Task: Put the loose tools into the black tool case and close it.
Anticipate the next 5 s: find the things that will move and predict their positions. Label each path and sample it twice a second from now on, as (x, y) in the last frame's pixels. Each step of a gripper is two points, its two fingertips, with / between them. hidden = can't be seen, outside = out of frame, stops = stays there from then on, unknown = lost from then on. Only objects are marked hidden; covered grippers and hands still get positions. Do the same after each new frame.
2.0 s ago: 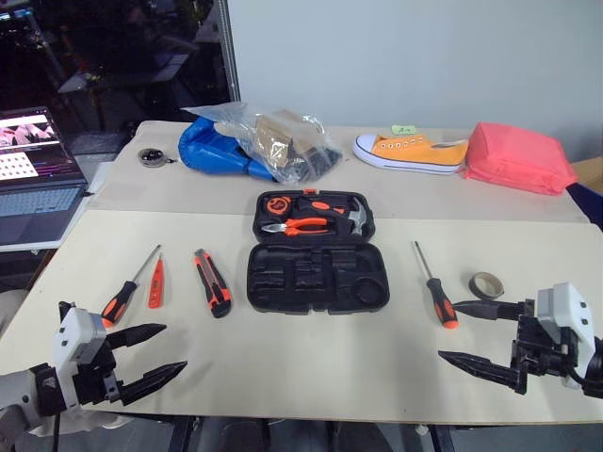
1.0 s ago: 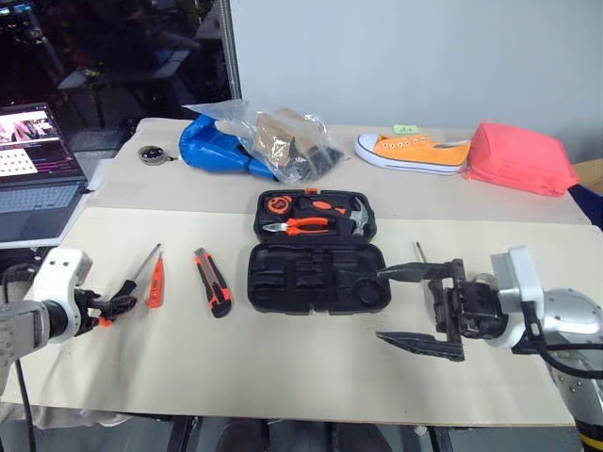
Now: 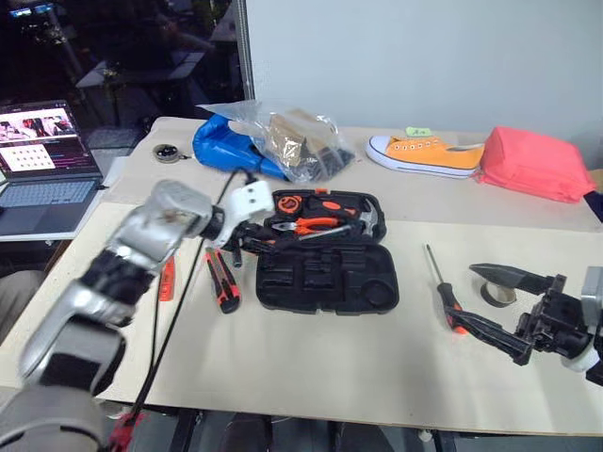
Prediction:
black and orange screwdriver: (298, 239) (308, 250) (303, 250) (305, 249) (304, 254) (309, 256) (308, 255) (309, 254) (306, 254) stops
black and orange screwdriver: (448, 295) (449, 296) (449, 295) (450, 295) (446, 295) (450, 298) (450, 295) (451, 295) (407, 281) (364, 268) (338, 262)
left gripper: (273, 237)/(277, 250) (285, 246)/(285, 254) (291, 232)/(291, 241) (305, 241)/(308, 247) (301, 252)/(305, 257) (301, 254)/(304, 259) (308, 263)/(315, 291) (313, 272)/(322, 321) (277, 276)/(291, 324) (242, 279)/(259, 326) (221, 281)/(241, 328)
right gripper: (468, 266)/(444, 308) (466, 266)/(438, 308) (453, 260)/(426, 303) (450, 256)/(424, 299) (452, 258)/(426, 301) (458, 263)/(432, 303) (463, 276)/(433, 302) (467, 287)/(433, 299) (425, 275)/(403, 286) (382, 263)/(373, 273) (357, 257)/(355, 267)

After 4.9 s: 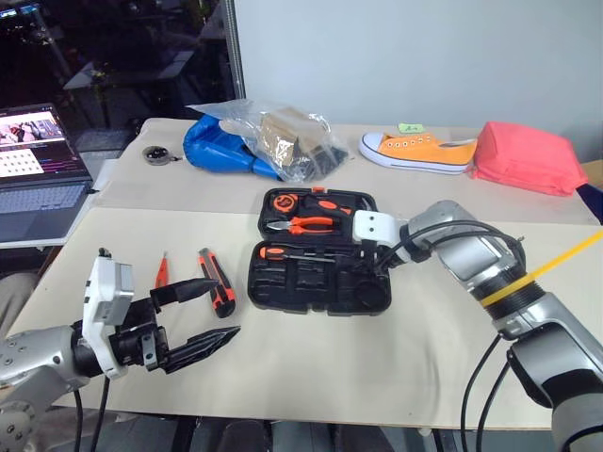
orange voltage tester pen: (161, 280) (158, 281) (157, 282) (159, 282) (161, 281) (160, 281) (161, 281) (171, 279) (177, 280) (185, 280) (184, 276)
left gripper: (220, 282)/(240, 328) (223, 281)/(242, 328) (223, 289)/(241, 335) (220, 294)/(239, 340) (185, 285)/(217, 308) (156, 282)/(195, 286) (143, 288)/(174, 283) (163, 283)/(174, 282) (168, 281)/(190, 277) (172, 285)/(200, 282) (175, 292)/(187, 290)
right gripper: (356, 257)/(354, 266) (358, 255)/(356, 269) (349, 250)/(347, 260) (345, 259)/(342, 265) (354, 246)/(348, 261) (368, 230)/(361, 273) (362, 236)/(357, 288) (367, 245)/(361, 296) (381, 245)/(372, 298) (387, 244)/(378, 298) (385, 242)/(376, 295)

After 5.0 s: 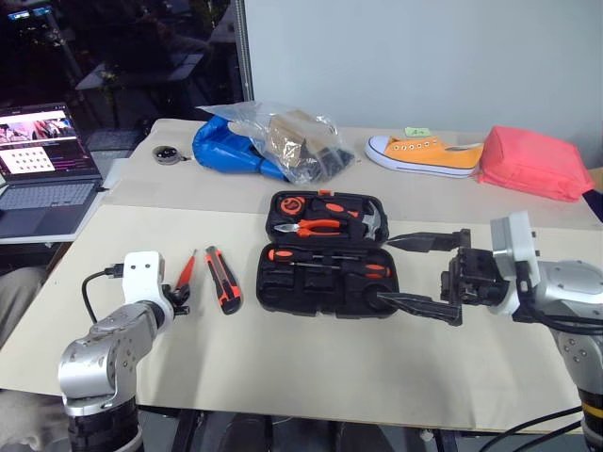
orange voltage tester pen: (184, 276) (233, 234) (279, 263) (298, 270) (298, 260) (296, 259) (297, 262) (297, 264) stops
left gripper: (175, 292)/(187, 290) (220, 238)/(229, 247) (265, 260)/(269, 270) (282, 264)/(284, 276) (281, 253)/(283, 265) (280, 252)/(282, 263) (281, 255)/(284, 266) (278, 239)/(283, 262) (288, 238)/(292, 253) (293, 258)/(296, 264) (291, 263)/(294, 268)
right gripper: (385, 242)/(376, 295) (394, 248)/(381, 298) (413, 254)/(399, 304) (425, 259)/(408, 310) (426, 261)/(409, 312) (426, 263)/(409, 313) (425, 265)/(408, 315) (425, 264)/(407, 315) (422, 260)/(405, 310) stops

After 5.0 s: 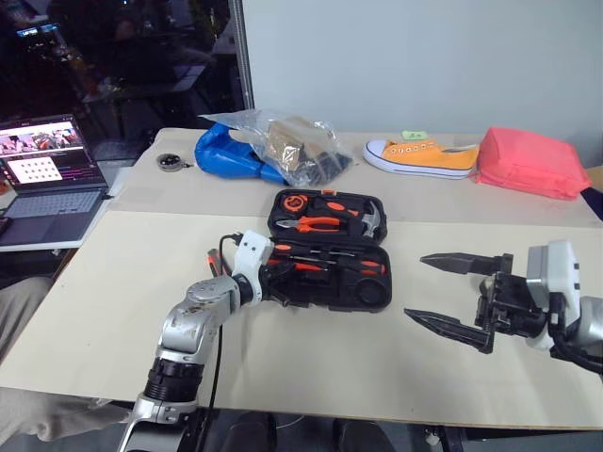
orange and black utility knife: (223, 282) (225, 281) (225, 280) (226, 280) (226, 280) (226, 281) (226, 281) (225, 281) (231, 267) (258, 231) (304, 284)
left gripper: (291, 263)/(294, 268) (285, 250)/(288, 255) (280, 251)/(283, 256) (281, 257)/(283, 263) (281, 257)/(284, 263) (285, 259)/(288, 264) (270, 263)/(280, 267) (229, 272)/(258, 273) (223, 267)/(243, 267) (246, 229)/(264, 241) (292, 273)/(298, 294)
right gripper: (419, 259)/(403, 310) (416, 259)/(401, 309) (416, 260)/(401, 310) (416, 263)/(401, 313) (416, 264)/(401, 314) (416, 264)/(401, 314) (412, 259)/(398, 309) (407, 250)/(395, 300) (405, 247)/(394, 298) (408, 249)/(395, 299) (432, 254)/(414, 304)

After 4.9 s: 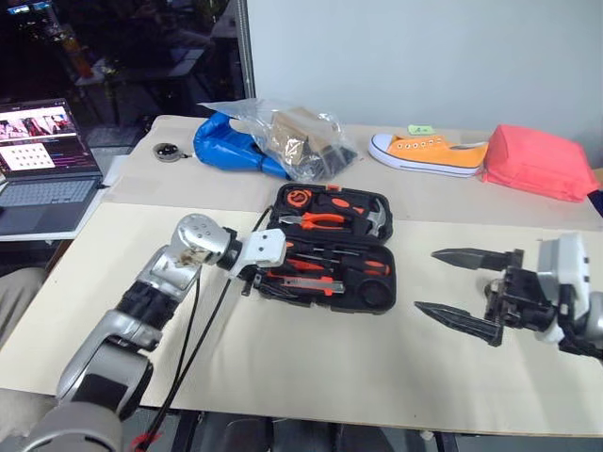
roll of tape: (500, 291) (499, 291) (499, 291) (500, 291) (499, 291) (498, 291) (499, 291) (501, 291) (474, 274) (405, 279) (373, 291)
left gripper: (290, 277)/(297, 297) (301, 257)/(304, 281) (312, 237)/(311, 266) (298, 250)/(305, 263) (291, 268)/(294, 273) (305, 262)/(310, 280) (330, 249)/(337, 288) (347, 239)/(358, 291) (335, 234)/(349, 282) (293, 256)/(305, 303) (271, 272)/(283, 318)
right gripper: (431, 253)/(414, 303) (436, 255)/(418, 306) (441, 258)/(422, 308) (434, 258)/(416, 309) (432, 259)/(415, 311) (458, 264)/(437, 306) (498, 272)/(470, 296) (497, 280)/(481, 290) (472, 272)/(460, 279) (403, 282)/(394, 291) (373, 293)/(367, 303)

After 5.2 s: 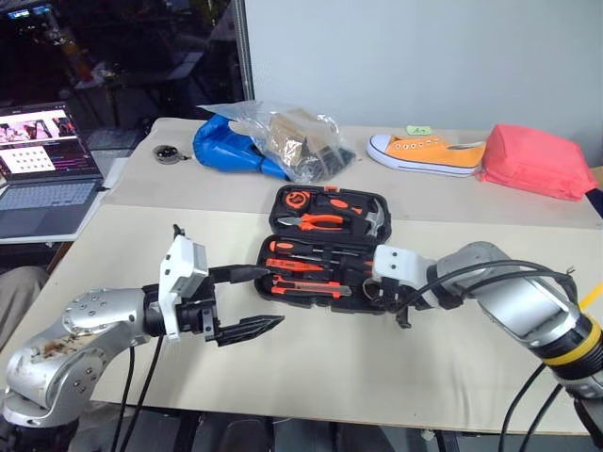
black tool case: (328, 251) (330, 252) (327, 251) (327, 251) (326, 252) (327, 254) (329, 256) (330, 279) (329, 249) (318, 286) (308, 303)
black and orange screwdriver: (312, 250) (314, 250) (311, 250) (311, 250) (311, 250) (312, 252) (313, 254) (312, 277) (308, 262) (301, 273) hidden
black and orange screwdriver: (345, 264) (346, 266) (345, 265) (346, 265) (345, 266) (346, 268) (348, 270) (349, 295) (344, 276) (337, 291) hidden
orange voltage tester pen: (297, 266) (299, 266) (296, 266) (296, 266) (295, 267) (296, 269) (298, 270) (296, 297) (294, 282) (285, 290) hidden
orange and black utility knife: (307, 287) (309, 289) (307, 289) (306, 290) (306, 291) (307, 293) (308, 295) (307, 324) (306, 307) (293, 315) hidden
roll of tape: (375, 292) (375, 297) (374, 296) (375, 297) (375, 298) (375, 300) (377, 302) (382, 332) (378, 310) (364, 326) hidden
left gripper: (270, 271)/(285, 317) (256, 242)/(281, 276) (259, 217)/(277, 236) (272, 207)/(279, 215) (278, 207)/(282, 213) (278, 209)/(282, 214) (278, 211)/(282, 217) (274, 229)/(277, 236) (262, 209)/(267, 215) (247, 244)/(252, 249) (201, 293)/(205, 316)
right gripper: (376, 293)/(370, 302) (367, 257)/(358, 274) (371, 228)/(363, 241) (380, 212)/(375, 222) (383, 213)/(378, 221) (387, 217)/(383, 224) (390, 220)/(386, 227) (398, 244)/(394, 250) (400, 217)/(397, 222) (404, 270)/(394, 276) (429, 321)/(421, 340)

